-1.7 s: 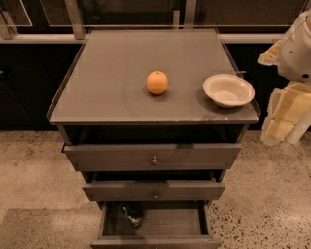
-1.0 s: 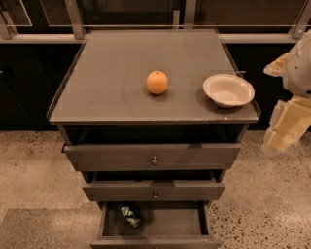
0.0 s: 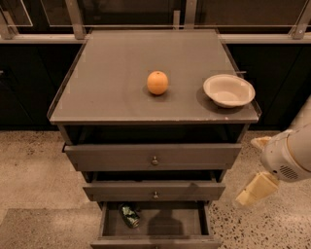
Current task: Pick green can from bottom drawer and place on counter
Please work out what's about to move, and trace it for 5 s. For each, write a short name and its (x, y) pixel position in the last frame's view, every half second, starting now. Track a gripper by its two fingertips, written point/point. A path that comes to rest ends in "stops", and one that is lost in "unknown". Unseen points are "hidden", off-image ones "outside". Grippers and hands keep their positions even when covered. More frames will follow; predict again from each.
robot gripper with yellow fingers: (239, 205)/(252, 142) (233, 208)/(248, 150) (214, 207)/(232, 157) (197, 205)/(217, 161) (192, 211)/(214, 169) (185, 218)/(209, 178) (176, 224)/(201, 187) (170, 230)/(197, 195) (162, 238)/(190, 204) (152, 244)/(181, 214) (147, 245)/(176, 217)

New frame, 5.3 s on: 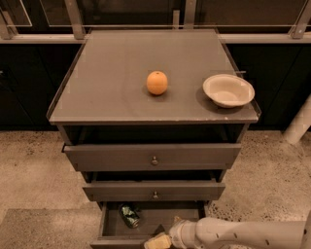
green can: (130, 215) (130, 215) (130, 215) (130, 215) (130, 215) (130, 215) (130, 215) (130, 215) (129, 215) (130, 214) (137, 209)
robot gripper with yellow fingers: (146, 247)/(175, 218) (140, 245)/(169, 217) (134, 243)/(163, 215) (127, 240)/(155, 213) (121, 238)/(147, 211) (116, 235)/(141, 209) (116, 231)/(139, 206) (117, 227)/(137, 207) (120, 223)/(134, 209) (124, 220)/(134, 208) (130, 213)/(140, 204)

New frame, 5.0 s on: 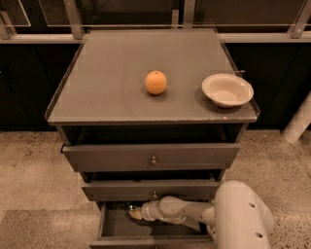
green can: (137, 209) (137, 209) (137, 210) (139, 217) (145, 219) (151, 216) (155, 211) (157, 207) (160, 207) (164, 208) (167, 210)
robot gripper with yellow fingers: (130, 213)/(140, 204) (131, 214)/(141, 204) (132, 215)/(143, 204) (135, 222)/(145, 211) (141, 225)/(152, 214) (146, 223)/(157, 211) (150, 217)/(160, 205) (152, 214)/(162, 201) (155, 215)/(165, 200) (159, 217)/(168, 201) (162, 220)/(171, 202)

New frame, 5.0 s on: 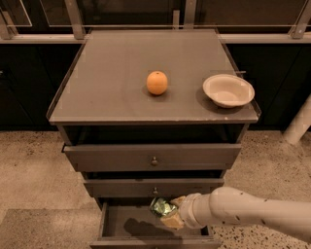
green can: (167, 210) (172, 192) (173, 166) (172, 136) (171, 106) (170, 104) (168, 103) (170, 102) (172, 98) stops
robot gripper with yellow fingers: (162, 220)/(171, 202) (166, 203)/(175, 184) (168, 178)/(175, 156) (169, 148)/(173, 124) (170, 119)/(172, 91) (168, 117)/(170, 89) (166, 116)/(168, 87) (167, 112)/(170, 88) (168, 107)/(171, 86) (168, 108)/(172, 86) (168, 111)/(171, 85)

